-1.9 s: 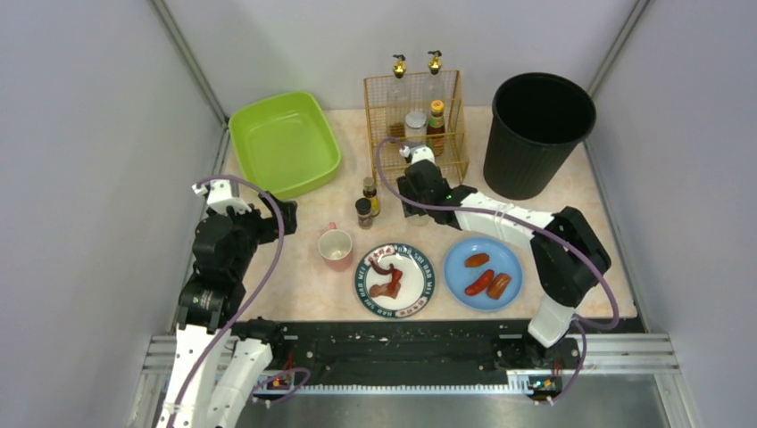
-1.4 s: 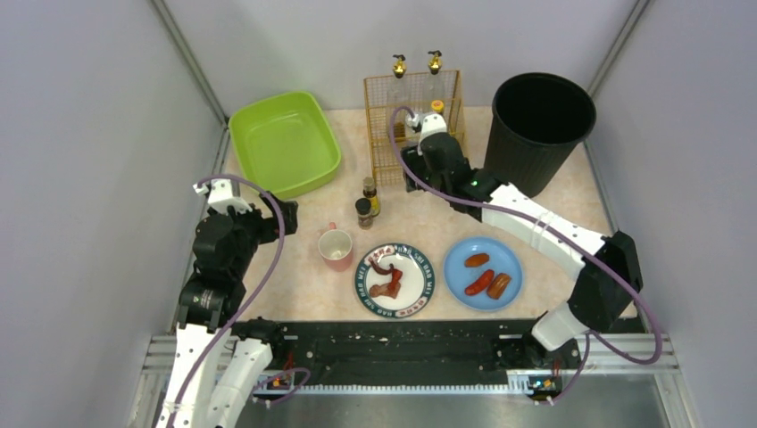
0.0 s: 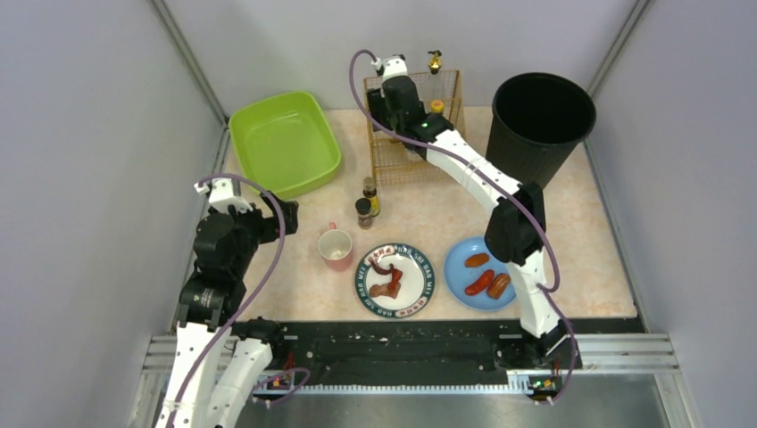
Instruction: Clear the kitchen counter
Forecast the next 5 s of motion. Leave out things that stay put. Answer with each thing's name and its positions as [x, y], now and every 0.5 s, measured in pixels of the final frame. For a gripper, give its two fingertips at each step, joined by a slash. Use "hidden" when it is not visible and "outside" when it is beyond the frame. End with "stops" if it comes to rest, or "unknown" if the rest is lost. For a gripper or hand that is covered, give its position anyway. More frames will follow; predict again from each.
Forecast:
robot's right gripper: [376, 115]/[397, 109] [376, 129]/[396, 124] [379, 130]/[398, 127] [377, 129]/[398, 126] [374, 125]/[398, 121] [370, 120]/[396, 112] [369, 114]/[400, 101] [390, 176]/[419, 161] [373, 196]/[398, 184] [357, 185]/[382, 175] [360, 187]/[374, 182]

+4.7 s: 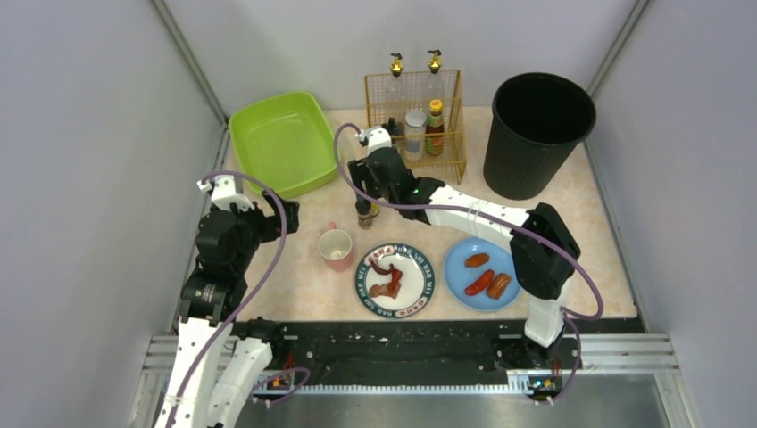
small yellow bottle: [371, 197] [371, 197] [380, 186] hidden [428, 138] [432, 146] [433, 152] stops
robot's right gripper: [356, 184]/[379, 175] [363, 186]/[371, 183] [371, 182]/[380, 178] [398, 143]/[408, 140] [427, 117]/[437, 116] [430, 129]/[440, 128] [431, 137]/[441, 136] [424, 137]/[450, 135] [386, 163]/[412, 152] [361, 205]/[385, 192] [349, 209]/[373, 196]

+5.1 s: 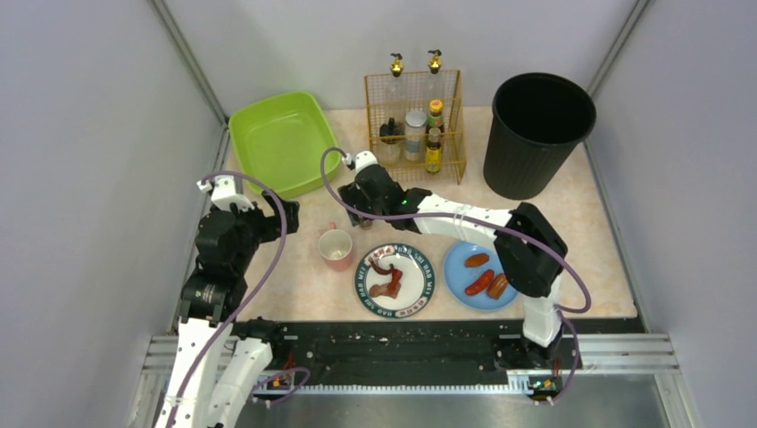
black-capped spice shaker: [364, 214] [364, 212] hidden hidden hidden hidden [399, 155] stops
robot's right gripper: [349, 211]/[373, 198] [357, 210]/[369, 204] [362, 193]/[375, 186] [386, 161]/[401, 156] [393, 138]/[407, 134] [393, 146]/[406, 143] [393, 155]/[406, 151] [390, 154]/[410, 149] [423, 154]/[448, 150] [457, 212]/[483, 211] [442, 253]/[464, 251]

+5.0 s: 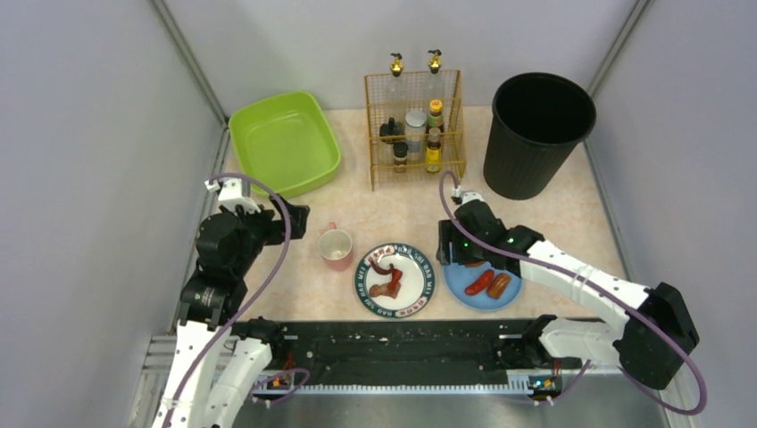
white plate with green rim: [394, 280] [394, 280] [394, 280] [394, 280] [388, 286] [383, 285] [389, 272] [394, 255] [398, 226] [415, 161] [461, 122]
curved dark food scrap: [381, 267] [381, 267] [381, 267] [381, 267] [375, 272] [370, 271] [373, 260] [376, 244] [380, 212] [400, 144] [453, 106]
red and brown meat scraps: [387, 286] [387, 286] [387, 286] [387, 286] [381, 291] [375, 290] [380, 276] [383, 259] [385, 230] [399, 166] [444, 128]
robot's right gripper: [438, 256]/[460, 253] [413, 252]/[432, 245] [407, 244]/[419, 239] [408, 259]/[418, 254] [412, 263]/[413, 262] [407, 260]/[408, 260] [418, 245]/[419, 245] [424, 235]/[425, 235] [428, 216]/[429, 216] [451, 159]/[452, 160] [504, 110]/[505, 111]

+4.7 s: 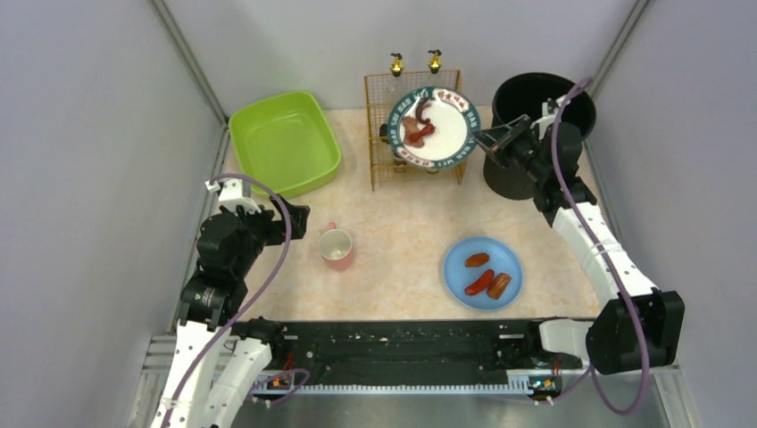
white plate with green rim: [433, 128] [487, 117] [540, 106] [581, 97] [573, 91] [565, 85] [525, 69] [456, 104] [387, 164] [366, 171] [363, 172]
curved dark food scrap: [422, 111] [480, 101] [537, 91] [581, 85] hidden hidden hidden hidden hidden hidden hidden
red and brown meat scraps: [416, 132] [467, 123] [519, 114] [557, 109] hidden hidden hidden hidden hidden hidden hidden
robot's left gripper: [274, 212]/[307, 207] [274, 212]/[307, 207] [274, 212]/[307, 207] [274, 212]/[307, 207] [274, 212]/[307, 207] [275, 212]/[308, 207] [291, 212]/[320, 208] [319, 197]/[338, 190] [328, 198]/[342, 187] [332, 193]/[341, 185] [338, 187]/[338, 187]
robot's right gripper: [473, 133]/[473, 133] [538, 105]/[538, 106] [590, 111]/[590, 112] [613, 112]/[613, 113] [591, 99]/[592, 99] [593, 83]/[595, 83] [575, 51]/[576, 51] [464, 116]/[465, 116] [422, 140]/[422, 140] [399, 148]/[400, 148] [398, 148]/[398, 148]

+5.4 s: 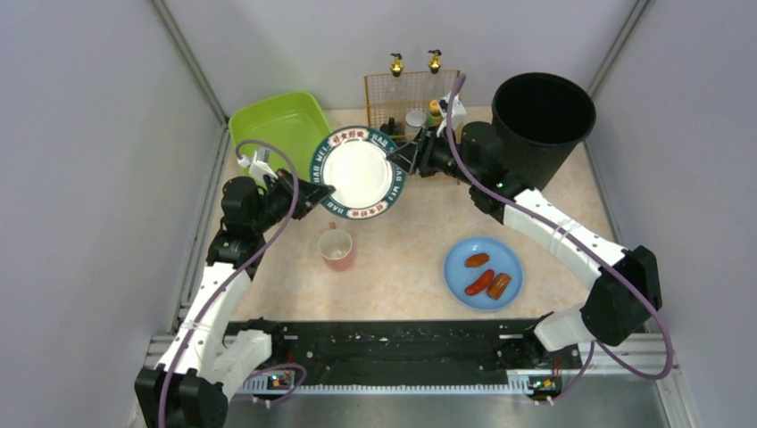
white plate with green rim: [358, 173] [323, 146] [293, 125] [268, 113] [275, 117] [281, 125] [284, 138] stops
robot's left gripper: [331, 187]/[331, 187] [303, 168]/[303, 168] [278, 150]/[278, 149] [261, 132]/[261, 131] [269, 134]/[269, 134] [277, 149]/[277, 149] [278, 160]/[277, 138] [277, 166]/[279, 137] [267, 156]/[277, 127] [315, 183]/[336, 163] [328, 212]/[350, 199]
robot's right gripper: [388, 155]/[397, 154] [417, 153]/[435, 152] [428, 183]/[447, 182] [427, 197]/[445, 194] [426, 205]/[444, 201] [425, 209]/[442, 205] [424, 211]/[441, 206] [426, 213]/[444, 209] [455, 213]/[479, 213] [514, 227]/[515, 228] [538, 259]/[538, 259]

